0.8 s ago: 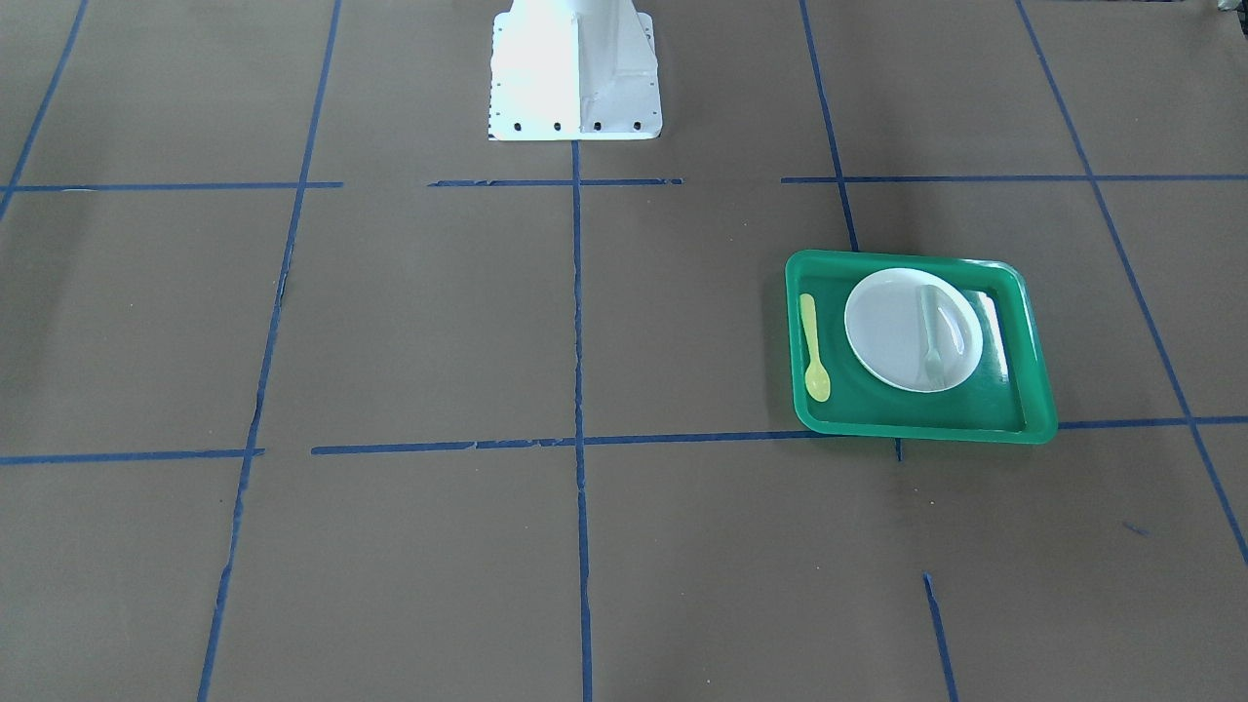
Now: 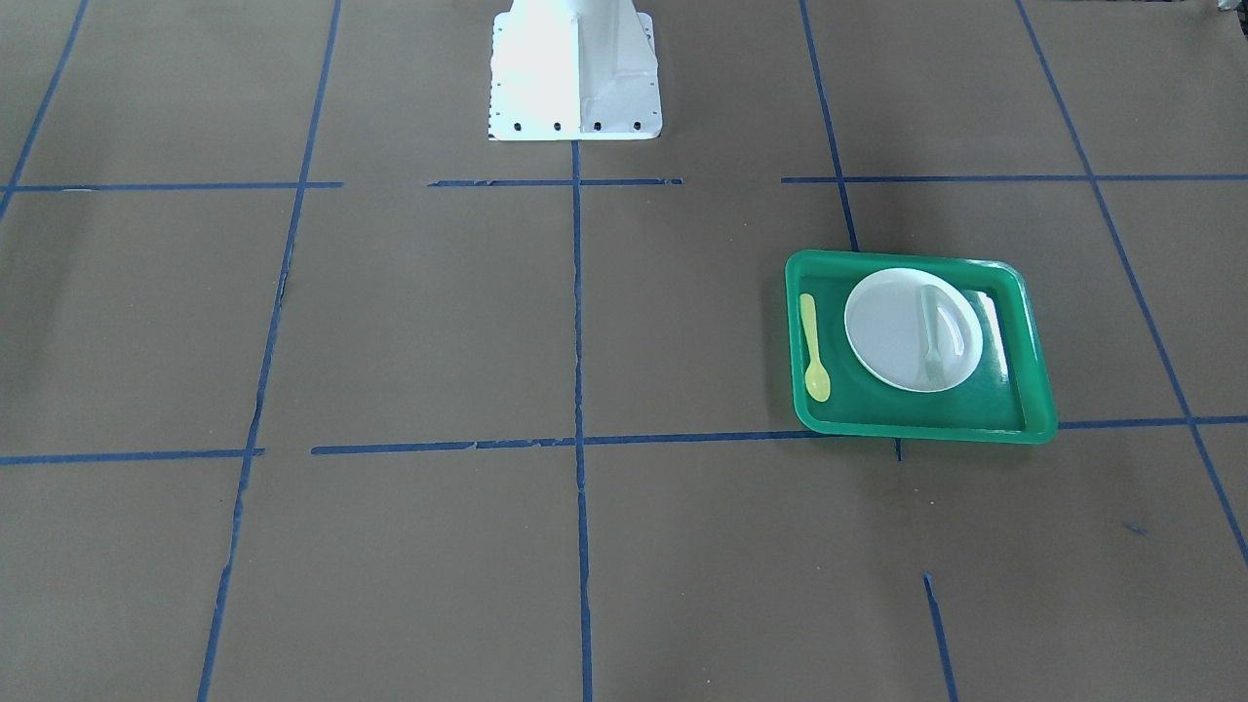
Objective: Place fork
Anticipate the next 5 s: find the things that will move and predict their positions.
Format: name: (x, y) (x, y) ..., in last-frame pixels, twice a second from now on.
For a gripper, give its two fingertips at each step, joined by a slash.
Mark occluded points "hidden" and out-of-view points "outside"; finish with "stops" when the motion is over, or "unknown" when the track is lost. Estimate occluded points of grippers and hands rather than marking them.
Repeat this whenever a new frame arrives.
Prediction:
pale green plastic fork: (932, 333) (932, 333) (932, 333) (932, 333) (932, 333) (932, 333) (933, 334) (936, 338) (941, 341) (973, 340) (1005, 339)
robot's left gripper: outside outside/(1201, 257) (1100, 279)/(1030, 268) (983, 307)/(919, 302) (944, 320)/(884, 316) (944, 324)/(885, 319) (939, 327)/(889, 323) (925, 329)/(904, 326) (939, 327)/(926, 326) (998, 326)/(984, 325) (1009, 326)/(995, 325)

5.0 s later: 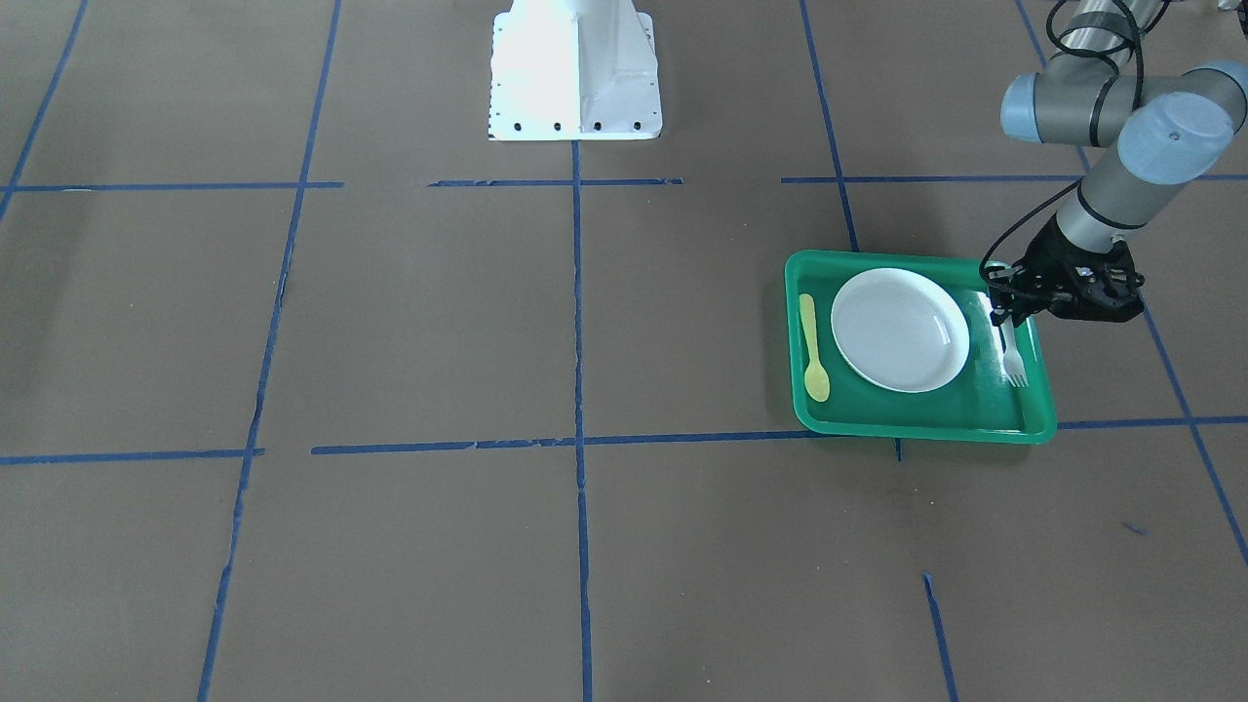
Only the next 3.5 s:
robot's left gripper: (1009, 325)/(994, 324) (1059, 323)/(1000, 314) (1234, 344)/(1148, 324) outside outside stops

